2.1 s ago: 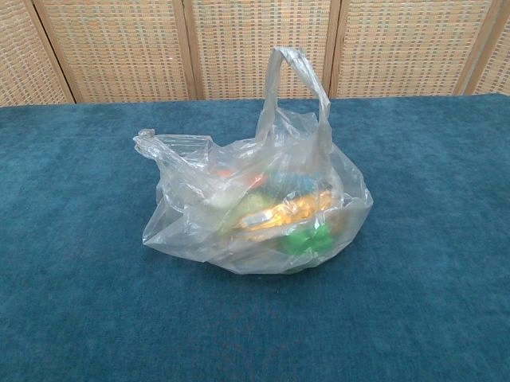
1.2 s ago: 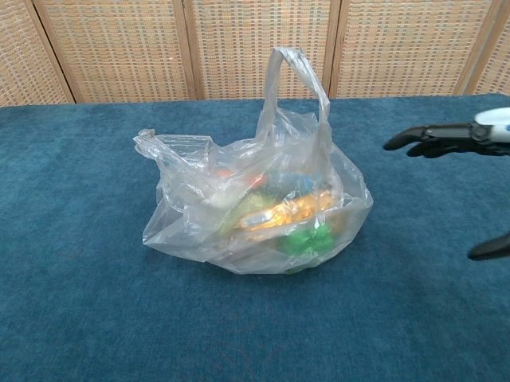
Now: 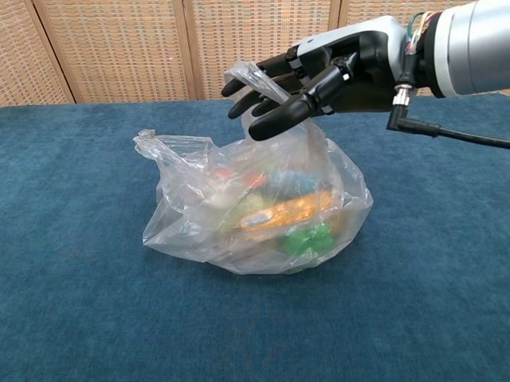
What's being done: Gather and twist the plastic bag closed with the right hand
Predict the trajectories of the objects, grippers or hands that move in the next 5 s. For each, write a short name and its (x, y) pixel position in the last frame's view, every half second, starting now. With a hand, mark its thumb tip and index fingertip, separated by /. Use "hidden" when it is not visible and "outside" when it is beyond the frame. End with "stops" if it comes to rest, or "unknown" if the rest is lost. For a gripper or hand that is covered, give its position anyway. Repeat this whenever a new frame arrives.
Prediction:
clear plastic bag with items: (259, 195) (258, 196) (257, 190) (258, 189) (259, 186) (261, 187) (263, 189) (263, 189) (262, 189) (255, 184) (241, 173)
left robot hand: outside outside outside outside (48, 133)/(94, 68) (116, 147)/(160, 91) (122, 156)/(164, 108) (129, 165)/(165, 130) (150, 156)/(163, 143) (152, 118)/(162, 103) (151, 55)/(157, 37)
right robot hand: (251, 133)/(223, 93) (222, 121)/(203, 120) (192, 22)/(180, 65) (228, 14)/(206, 63) (249, 8)/(223, 57) (259, 9)/(234, 56) (267, 17)/(243, 60) (270, 17)/(245, 60) (272, 20)/(246, 63) (274, 21)/(248, 63) (270, 19)/(245, 60)

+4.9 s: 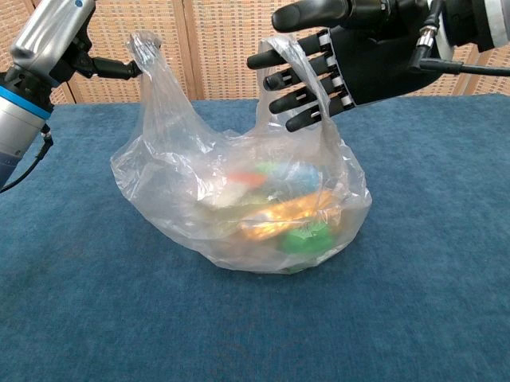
clear plastic bag with items: (242, 175) (239, 164) (241, 154) (241, 149) stops
left robot hand: (149, 64)/(155, 46) (164, 25)/(169, 8) (192, 2)/(196, 0) (212, 0)/(215, 0) (209, 0)/(213, 0) (199, 0)/(203, 0) (203, 0)/(207, 0) (211, 0)/(215, 0) (215, 0)/(219, 0) (216, 0)/(220, 0) (220, 0)/(223, 0)
right robot hand: (274, 21)/(249, 62) (255, 13)/(233, 53) (241, 13)/(226, 45) (227, 8)/(211, 37) (231, 0)/(213, 20) (241, 0)/(223, 18) (225, 0)/(207, 14) (215, 0)/(195, 16) (204, 0)/(181, 13) (198, 0)/(174, 8) (195, 0)/(170, 11)

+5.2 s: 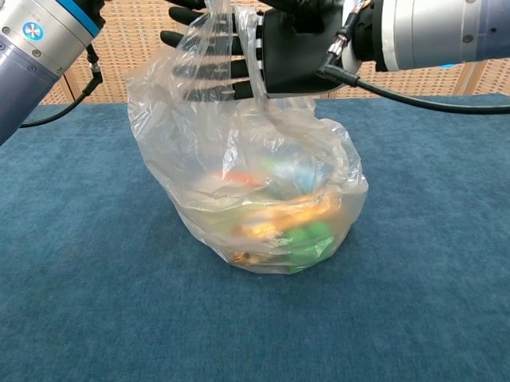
clear plastic bag with items: (243, 148) (244, 145) (248, 140) (252, 137) (251, 137) (249, 136) (246, 134) (248, 132) (253, 132) stops
left robot hand: (221, 0)/(224, 0) (217, 4)/(221, 0) (205, 8)/(214, 0) (194, 27)/(217, 0) (165, 45)/(196, 0) (145, 60)/(178, 0) (130, 69)/(164, 0) (101, 64)/(136, 0) (58, 55)/(91, 0) (22, 51)/(52, 0) outside
right robot hand: (194, 0)/(169, 12) (208, 0)/(187, 4) (226, 0)/(206, 0) (231, 0)/(210, 0) (225, 0)/(206, 0) (217, 0)/(202, 0) (212, 0)/(202, 0) (219, 0)/(212, 0) (228, 0)/(223, 0) (231, 0)/(226, 0) (235, 0)/(230, 0)

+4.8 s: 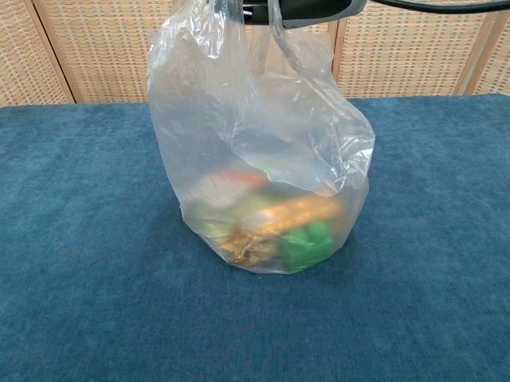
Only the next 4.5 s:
clear plastic bag with items: (256, 133) (258, 128) (256, 128) (254, 127) (256, 126) (252, 125) (251, 127) (262, 131) (258, 131) (241, 119)

